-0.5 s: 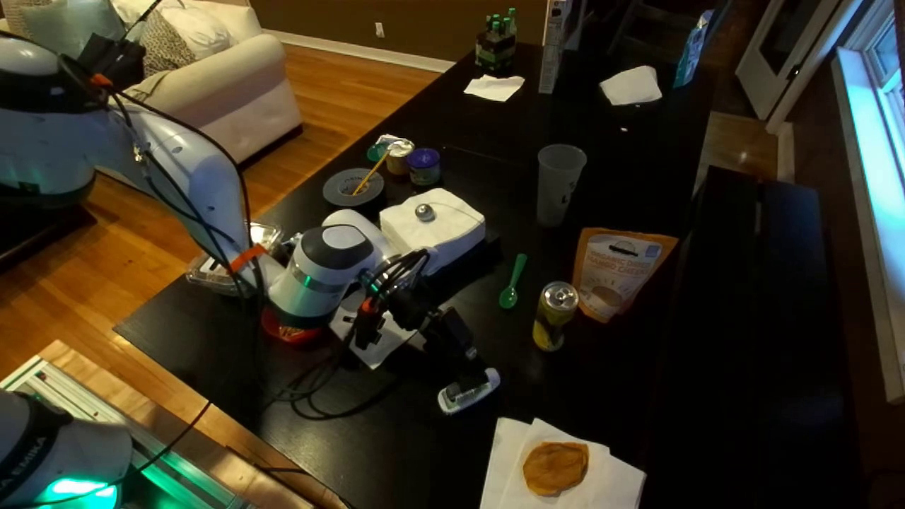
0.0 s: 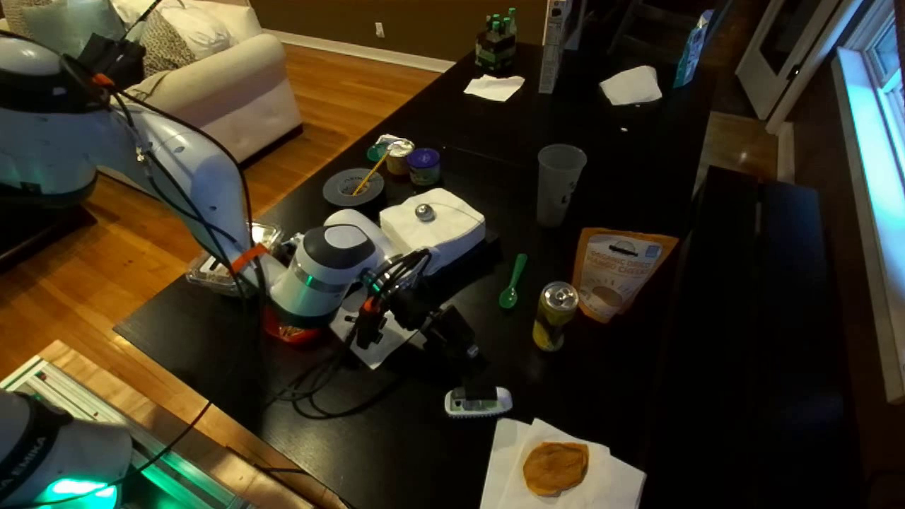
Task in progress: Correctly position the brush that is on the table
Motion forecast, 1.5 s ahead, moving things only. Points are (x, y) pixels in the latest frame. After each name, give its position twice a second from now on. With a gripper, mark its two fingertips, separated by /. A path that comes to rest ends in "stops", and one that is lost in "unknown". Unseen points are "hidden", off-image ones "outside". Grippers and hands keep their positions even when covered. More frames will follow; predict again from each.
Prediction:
gripper: (483, 364)/(474, 374) (478, 343)/(462, 362) (457, 328)/(433, 349) (441, 342)/(404, 356)

